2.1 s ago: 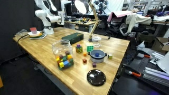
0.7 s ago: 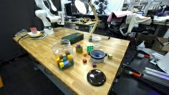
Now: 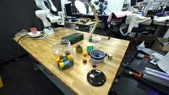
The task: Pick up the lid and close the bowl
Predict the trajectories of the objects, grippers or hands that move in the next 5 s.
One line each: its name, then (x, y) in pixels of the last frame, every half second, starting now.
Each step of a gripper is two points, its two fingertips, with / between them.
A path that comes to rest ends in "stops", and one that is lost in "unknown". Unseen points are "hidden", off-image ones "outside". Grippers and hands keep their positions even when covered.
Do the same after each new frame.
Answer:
gripper: (133, 6)/(140, 2) (137, 17)/(151, 14) (136, 18)/(149, 16) (124, 37)/(137, 42) (124, 36)/(137, 40) (114, 42)/(124, 48) (108, 51)/(115, 57) (107, 52)/(112, 59) (102, 62)/(103, 70) (101, 63)/(101, 71) (98, 65)/(97, 74)

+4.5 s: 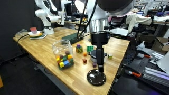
gripper: (101, 63)/(101, 71) (98, 65)/(96, 74) (98, 65)/(94, 73) (101, 69)/(96, 78) (102, 72)/(97, 81) (100, 73)/(96, 80) (95, 71)/(90, 77) (94, 72)/(91, 76) (96, 71)/(93, 76) (97, 72)/(94, 76) (96, 73)/(94, 76)

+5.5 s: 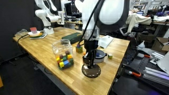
black glossy lid: (91, 70) (90, 55) (92, 49) (95, 49) (96, 52) (97, 53) stops
gripper: (92, 66)/(90, 68) (91, 51)/(88, 52) (94, 45)/(91, 45) (96, 46)/(93, 47) (98, 49)/(95, 50) (97, 50)/(94, 50) (97, 50)/(94, 51) (100, 50)/(96, 50) stops

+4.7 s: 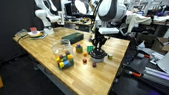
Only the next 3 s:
gripper: (99, 50)/(96, 50) (99, 49)/(96, 50) (99, 49)/(92, 50) (100, 49)/(92, 49) (101, 49)/(92, 50) (99, 46)/(91, 47) (100, 46)/(91, 46)

